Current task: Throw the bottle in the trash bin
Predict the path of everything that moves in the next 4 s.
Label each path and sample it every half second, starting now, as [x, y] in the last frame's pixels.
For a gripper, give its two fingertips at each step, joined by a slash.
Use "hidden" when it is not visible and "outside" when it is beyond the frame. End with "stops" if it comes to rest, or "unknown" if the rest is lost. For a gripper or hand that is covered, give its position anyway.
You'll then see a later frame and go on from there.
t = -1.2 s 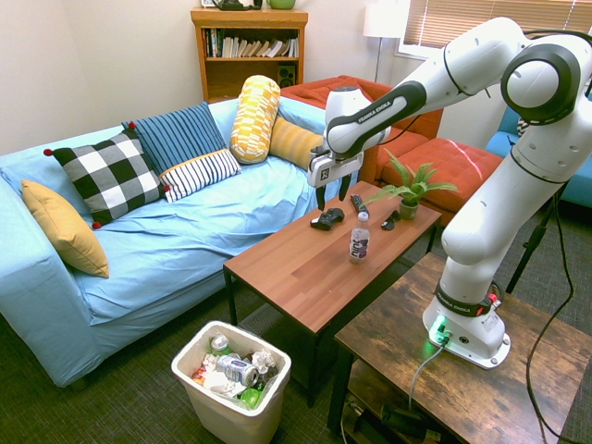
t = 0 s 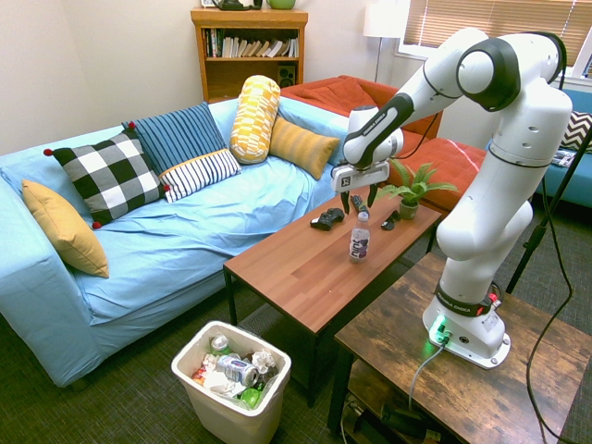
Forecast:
clear plastic bottle: [360, 240] [360, 240] [360, 240] [359, 239] [353, 232] [298, 252] [242, 271] [224, 311] [205, 351]
robot gripper: [348, 214]/[369, 206] [350, 222]/[371, 215] [352, 231]/[373, 224] [356, 229]/[370, 224] [351, 222]/[364, 217] [294, 242]/[307, 235] [237, 262]/[251, 253] [216, 305]/[229, 295] [195, 348]/[207, 338]

